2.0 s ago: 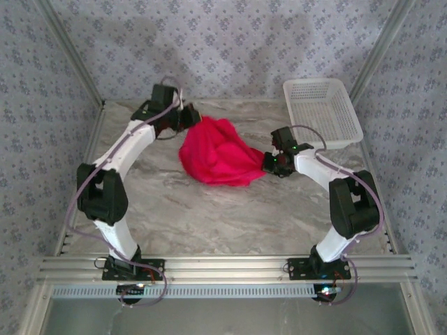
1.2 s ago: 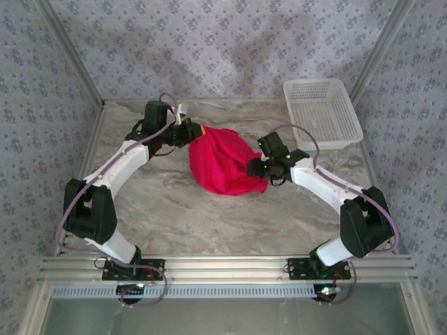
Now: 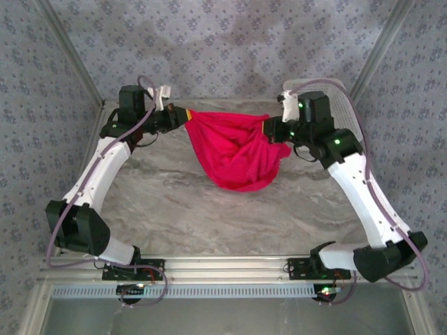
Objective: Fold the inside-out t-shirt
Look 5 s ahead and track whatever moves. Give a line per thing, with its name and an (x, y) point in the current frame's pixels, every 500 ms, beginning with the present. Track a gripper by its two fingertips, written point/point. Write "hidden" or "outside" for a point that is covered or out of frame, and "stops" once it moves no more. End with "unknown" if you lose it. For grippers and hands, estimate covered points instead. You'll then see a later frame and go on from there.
red t-shirt: (237, 147) (234, 163) (231, 174) (231, 172) (231, 168) (231, 170) (231, 170) (230, 156) (230, 148) (228, 148) (225, 148)
robot's left gripper: (190, 116)/(190, 116) (197, 138)/(203, 136) (217, 154)/(230, 154) (228, 155)/(228, 155) (213, 122)/(213, 122) (203, 142)/(215, 141) (215, 155)/(226, 154) (222, 125)/(222, 125) (227, 114)/(227, 114) (223, 115)/(223, 115) (220, 114)/(220, 114)
robot's right gripper: (264, 126)/(264, 126) (264, 157)/(265, 157) (259, 156)/(260, 156) (256, 155)/(256, 155) (260, 149)/(260, 149) (257, 147)/(258, 147) (256, 147)/(257, 147) (263, 153)/(264, 153) (264, 145)/(265, 146) (243, 153)/(251, 154) (226, 139)/(235, 139)

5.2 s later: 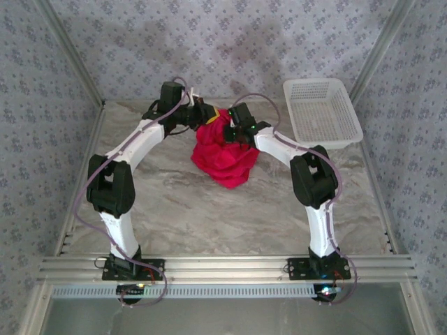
robot's left gripper: (218, 114)/(218, 114) (204, 106)/(204, 106) (203, 133)/(208, 127) (207, 149)/(218, 146) (210, 148)/(210, 148) (221, 124)/(221, 124) (227, 122)/(227, 122) (223, 119)/(223, 119) (223, 118)/(223, 118) (213, 121)/(215, 119) (201, 140)/(210, 133)
robot's right gripper: (228, 133)/(230, 133) (239, 122)/(240, 122) (250, 128)/(251, 128) (248, 146)/(249, 147) (246, 146)/(248, 147) (244, 150)/(247, 150) (222, 148)/(234, 147) (212, 150)/(224, 146) (218, 152)/(230, 148) (225, 142)/(225, 142) (255, 110)/(256, 110)

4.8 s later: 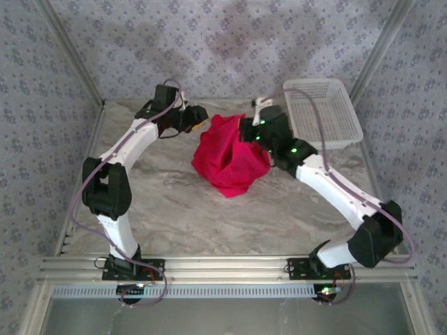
red t-shirt: (230, 154) (233, 154) (234, 146) (225, 125) (215, 158) (215, 161) stops
robot's left gripper: (201, 123)/(208, 118) (209, 165)/(222, 161) (218, 150)/(218, 150) (192, 100)/(192, 100) (198, 172)/(208, 174) (230, 166)/(242, 180) (240, 171)/(240, 171) (238, 156)/(238, 156) (231, 149)/(231, 149) (230, 148)/(230, 148) (222, 140)/(222, 140)
robot's right gripper: (242, 121)/(242, 121) (254, 110)/(255, 110) (266, 104)/(266, 104) (286, 89)/(287, 90) (278, 153)/(279, 153) (274, 150)/(274, 151) (275, 150)/(276, 150) (276, 159)/(279, 159) (256, 170)/(261, 171) (239, 163)/(246, 164) (244, 156)/(245, 157)

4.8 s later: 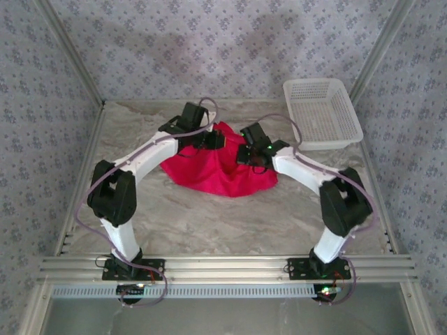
robot's left gripper: (223, 143)/(223, 143) (222, 146)/(225, 146) (232, 163)/(240, 165) (240, 163)/(240, 163) (247, 148)/(247, 148) (241, 142)/(241, 142) (241, 142)/(241, 142) (235, 138)/(235, 138) (234, 136)/(234, 136) (235, 153)/(243, 154) (237, 158)/(237, 158)
robot's right gripper: (243, 156)/(244, 156) (251, 167)/(252, 167) (249, 165)/(249, 165) (250, 163)/(250, 163) (257, 160)/(257, 161) (255, 167)/(262, 167) (239, 163)/(247, 162) (243, 153)/(243, 153) (256, 135)/(257, 136) (257, 142)/(257, 142) (257, 143)/(257, 143)

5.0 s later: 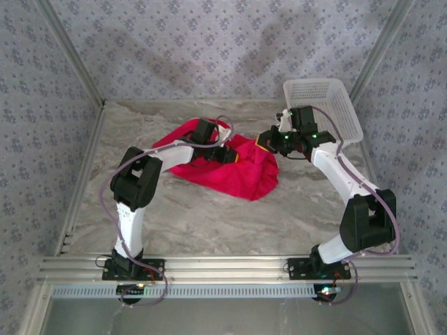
red t-shirt: (219, 158) (220, 158) (219, 158) (219, 158) (219, 158) (220, 157) (219, 157) (225, 156) (227, 153) (226, 139) (226, 131)
robot's left gripper: (237, 158)/(237, 158) (237, 154)/(237, 154) (245, 159)/(245, 159) (244, 158)/(244, 158) (242, 159)/(242, 159) (238, 155)/(238, 154) (240, 158)/(243, 157) (167, 151)/(177, 148) (163, 162)/(166, 160) (145, 111)/(145, 111) (134, 92)/(134, 91)
robot's right gripper: (256, 143)/(257, 143) (263, 135)/(263, 136) (258, 141)/(264, 145) (250, 154)/(256, 156) (252, 159)/(252, 160) (263, 140)/(263, 140) (287, 155)/(287, 155) (298, 140)/(298, 141) (296, 142)/(297, 142) (317, 118)/(318, 119) (334, 83)/(335, 84)

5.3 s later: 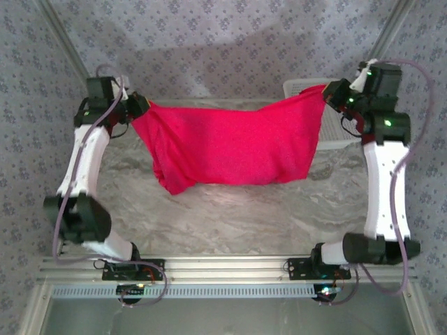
red t-shirt: (232, 143) (244, 154) (247, 159) (243, 160) (233, 161) (224, 161) (222, 161) (220, 160) (222, 146) (223, 151) (223, 161)
robot's left gripper: (145, 105)/(147, 104) (133, 126)/(136, 123) (164, 167)/(173, 161) (171, 167)/(171, 167) (142, 153)/(142, 153) (149, 167)/(149, 167) (152, 162)/(152, 162) (150, 163)/(150, 163) (116, 129)/(116, 129) (102, 112)/(102, 112) (124, 147)/(130, 138)
robot's right gripper: (328, 90)/(328, 90) (312, 106)/(313, 107) (303, 108)/(304, 108) (298, 113)/(298, 114) (280, 114)/(280, 114) (262, 124)/(275, 128) (271, 191)/(282, 193) (265, 191)/(268, 192) (295, 133)/(296, 134) (298, 135)/(299, 135) (279, 138)/(289, 142)

